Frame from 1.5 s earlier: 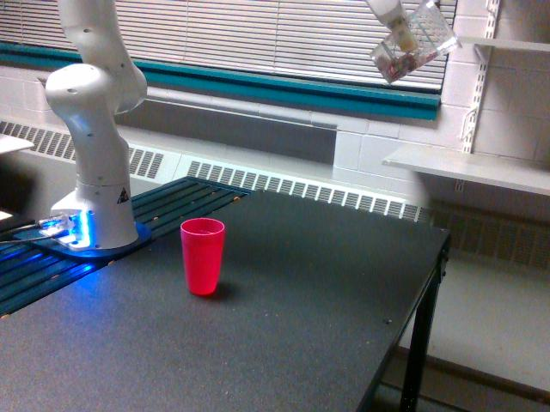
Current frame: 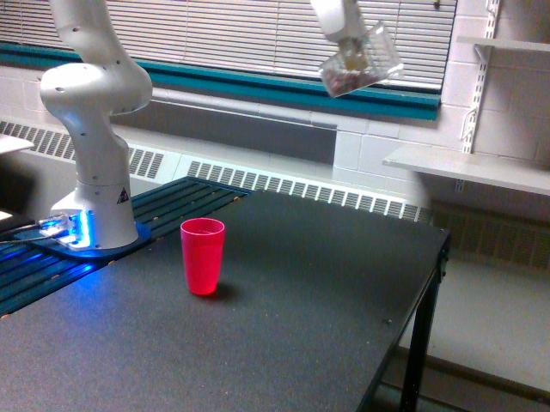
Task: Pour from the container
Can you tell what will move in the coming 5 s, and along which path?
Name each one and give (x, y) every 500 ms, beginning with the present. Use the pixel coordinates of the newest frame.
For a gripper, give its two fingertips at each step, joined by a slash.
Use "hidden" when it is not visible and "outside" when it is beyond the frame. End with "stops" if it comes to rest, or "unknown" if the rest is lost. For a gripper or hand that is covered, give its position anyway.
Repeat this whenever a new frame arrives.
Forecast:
clear plastic container: (361, 62) (330, 84) (303, 97) (276, 109) (260, 111) (245, 119) (229, 126) (217, 136) (204, 142) (197, 145) (194, 148)
wrapped candy: (355, 82) (327, 102) (300, 114) (273, 126) (261, 130) (249, 137) (235, 145) (225, 156) (211, 161) (205, 165) (223, 177)
wrapped candy: (351, 85) (322, 105) (295, 116) (269, 127) (257, 130) (243, 136) (230, 143) (220, 154) (207, 161) (201, 162) (217, 172)
wrapped candy: (348, 80) (319, 100) (292, 112) (267, 123) (255, 126) (242, 132) (228, 139) (216, 150) (204, 156) (198, 159) (212, 167)
wrapped candy: (344, 87) (314, 106) (287, 117) (261, 127) (248, 129) (235, 134) (221, 141) (211, 152) (198, 158) (192, 160) (205, 168)
wrapped candy: (342, 82) (312, 101) (284, 112) (259, 122) (245, 124) (231, 131) (217, 138) (207, 148) (193, 154) (188, 156) (200, 163)
wrapped candy: (338, 89) (307, 108) (280, 118) (254, 127) (241, 128) (226, 133) (212, 140) (202, 149) (188, 154) (183, 155) (195, 160)
wrapped candy: (337, 84) (306, 102) (278, 113) (253, 123) (237, 124) (222, 130) (207, 137) (196, 147) (182, 152) (178, 154) (188, 159)
wrapped candy: (333, 87) (303, 105) (275, 115) (250, 125) (234, 125) (217, 130) (203, 136) (191, 144) (177, 149) (173, 151) (180, 156)
wrapped candy: (334, 80) (304, 99) (277, 110) (251, 119) (235, 120) (219, 125) (204, 131) (192, 140) (177, 144) (172, 146) (174, 151)
gripper: (356, 75)/(357, 75) (325, 98)/(326, 98) (299, 107)/(300, 106) (271, 119)/(273, 119) (257, 121)/(259, 120) (242, 127)/(244, 127) (226, 134)/(228, 134) (212, 145)/(214, 144) (201, 149)/(203, 148) (195, 150)/(197, 149) (193, 152)/(195, 151)

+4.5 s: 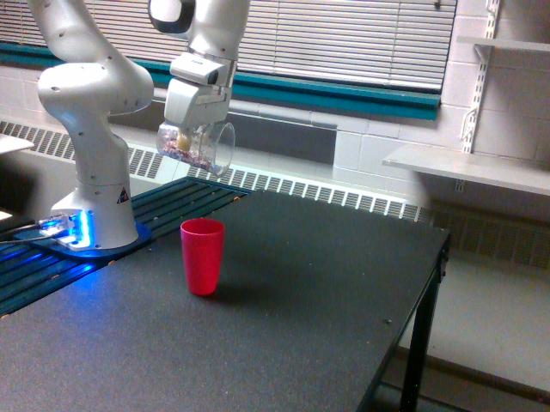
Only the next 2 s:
clear plastic container: (197, 145) (194, 148) (185, 152) (178, 136) (182, 122)
wrapped candy: (205, 165) (223, 177) (224, 288) (230, 303) (230, 303)
wrapped candy: (201, 162) (217, 172) (255, 284) (288, 309) (290, 310)
wrapped candy: (198, 159) (212, 167) (265, 269) (331, 278) (339, 278)
wrapped candy: (192, 160) (205, 168) (238, 269) (246, 288) (246, 288)
wrapped candy: (188, 156) (200, 163) (240, 248) (249, 248) (249, 247)
wrapped candy: (183, 155) (195, 160) (243, 230) (278, 256) (290, 252)
wrapped candy: (178, 154) (188, 159) (222, 199) (255, 250) (318, 270)
wrapped candy: (173, 151) (180, 156) (209, 190) (237, 247) (256, 294)
wrapped candy: (172, 146) (174, 151) (196, 178) (232, 225) (282, 245)
gripper: (195, 150)/(197, 149) (193, 152)/(195, 151) (182, 160)/(184, 159) (175, 140)/(178, 139) (182, 125)/(185, 124)

